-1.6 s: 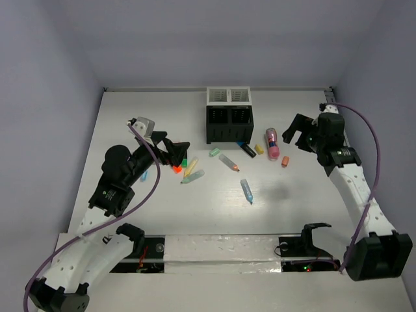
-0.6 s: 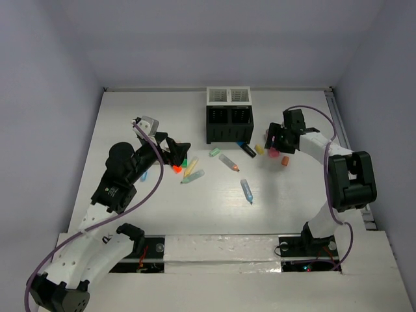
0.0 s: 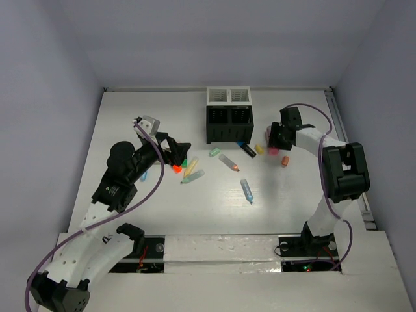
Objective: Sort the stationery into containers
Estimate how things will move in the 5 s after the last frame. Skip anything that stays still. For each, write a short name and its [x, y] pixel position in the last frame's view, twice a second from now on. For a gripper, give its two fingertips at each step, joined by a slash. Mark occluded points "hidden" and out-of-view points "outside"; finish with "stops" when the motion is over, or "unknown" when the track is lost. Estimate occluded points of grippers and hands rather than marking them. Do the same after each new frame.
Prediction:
pink-capped tube of pens: [272, 140] [256, 141] [240, 142] [226, 148] [223, 147] [221, 146] [215, 138] [209, 129] [208, 127] [207, 127] [208, 115]
robot's left gripper: [168, 133]/[190, 143] [175, 132]/[195, 140] [201, 134]/[214, 135] [207, 136]/[218, 133] [212, 137]/[219, 135] [212, 135]/[217, 133] [203, 124]/[207, 122] [193, 121]/[195, 119] [193, 119]/[195, 118] [192, 121]/[194, 120] [179, 119]/[192, 117]
robot's right gripper: [270, 146]/[279, 148] [270, 137]/[280, 138] [243, 147]/[250, 144] [230, 154]/[236, 150] [227, 154]/[232, 149] [225, 152]/[230, 147] [219, 140]/[229, 131] [216, 139]/[218, 131] [212, 138]/[213, 130] [210, 130]/[212, 126] [212, 112]/[218, 109]

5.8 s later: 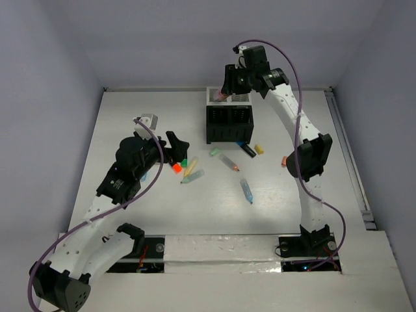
small pink and white stapler: hidden hidden hidden hidden [174, 146] [174, 146] [174, 146] hidden [184, 100] [188, 97] hidden
robot's left gripper: [166, 141]/[188, 143] [167, 141]/[188, 144] [166, 141]/[188, 144] [163, 141]/[185, 141] [162, 146]/[182, 140] [164, 144]/[181, 138] [163, 145]/[179, 140] [167, 146]/[181, 143] [171, 138]/[175, 137] [169, 130]/[182, 125] [176, 98]/[192, 95]
robot's right gripper: [222, 91]/[231, 90] [220, 88]/[229, 87] [218, 95]/[226, 94] [211, 89]/[227, 87] [228, 103]/[242, 100] [235, 140]/[247, 136] [236, 143]/[247, 139] stops

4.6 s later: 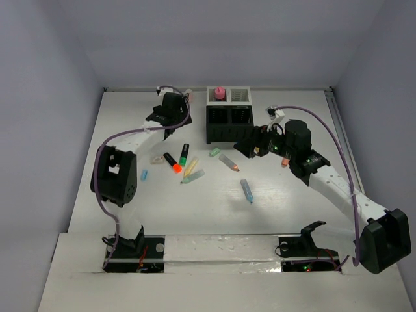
small pink and white stapler: [188, 96] hidden hidden hidden [190, 96] [189, 94] [187, 97] [182, 116] [187, 144] [188, 143] hidden
robot's left gripper: [171, 123]/[186, 118] [175, 99]/[192, 96] [180, 98]/[197, 96] [180, 97]/[195, 95] [185, 95]/[192, 94] [182, 99]/[187, 98] [182, 100]/[185, 99] [177, 116]/[180, 116] [179, 146]/[183, 145] [173, 141]/[189, 137] [180, 141]/[193, 138]

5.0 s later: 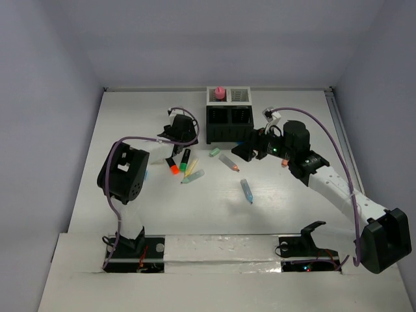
small pink and white stapler: hidden hidden hidden [201, 131] [212, 143] [214, 141] [216, 128] [215, 116] [215, 113] [216, 115] [217, 118]
robot's left gripper: [180, 141]/[193, 138] [181, 140]/[188, 138] [183, 117]/[190, 115] [201, 145]/[207, 146] [208, 144]/[213, 147] [211, 149]/[217, 151] [190, 142]/[211, 149] [160, 139]/[186, 143] [160, 141]/[186, 145] stops
robot's right gripper: [231, 150]/[242, 145] [231, 150]/[242, 145] [231, 150]/[243, 143] [223, 135]/[233, 131] [208, 141]/[219, 140] [210, 140]/[214, 140] [213, 121]/[218, 121] [212, 103]/[218, 102] [212, 103]/[218, 101] [212, 101]/[218, 99] [210, 104]/[222, 99]

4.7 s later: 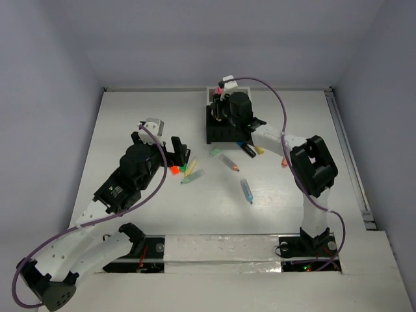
small white staple box: hidden hidden [157, 160] [157, 160] [157, 160] [157, 160] [156, 143] [196, 100] [212, 109] hidden hidden
robot's left gripper: [159, 141]/[185, 145] [152, 141]/[178, 143] [102, 145]/[128, 133] [99, 147]/[123, 135] [102, 146]/[127, 135] [104, 145]/[129, 135] [105, 144]/[130, 134] [111, 141]/[137, 134] [123, 139]/[149, 134] stops
robot's right gripper: [212, 103]/[218, 101] [208, 104]/[222, 99] [166, 134]/[173, 121] [158, 162]/[163, 150] [156, 165]/[161, 152] [155, 161]/[157, 156] [151, 148]/[154, 144] [198, 95]/[203, 92] [216, 114]/[221, 112] [214, 116]/[226, 110] [177, 126]/[186, 119]

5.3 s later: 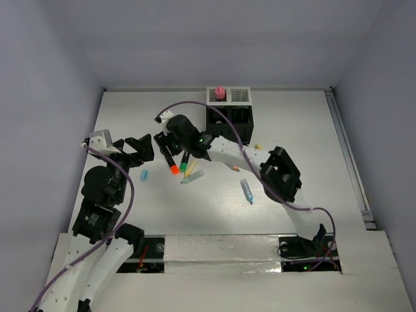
black highlighter with orange cap: [171, 163] [171, 163] [171, 163] [171, 162] [173, 154] [213, 112] [242, 87] [244, 90] [242, 96] stops
black highlighter with green cap: [185, 160] [185, 160] [185, 160] [188, 156] hidden hidden [192, 150] stops
robot's left gripper: [123, 138]/[149, 134] [123, 139]/[149, 134] [122, 139]/[148, 134] [119, 140]/[145, 135] [119, 140]/[145, 136] [125, 139]/[151, 135] [129, 138]/[154, 133] [129, 137]/[155, 133] [130, 137]/[155, 133] [162, 140]/[182, 135] [190, 140]/[200, 138]
robot's right gripper: [162, 149]/[173, 141] [166, 159]/[176, 152] [166, 158]/[172, 154] [165, 158]/[169, 155] [159, 147]/[164, 145] [230, 60]/[235, 61] [245, 73]/[249, 74] [245, 73]/[250, 74] [242, 76]/[253, 77] [247, 73]/[255, 73] [247, 97]/[255, 97]

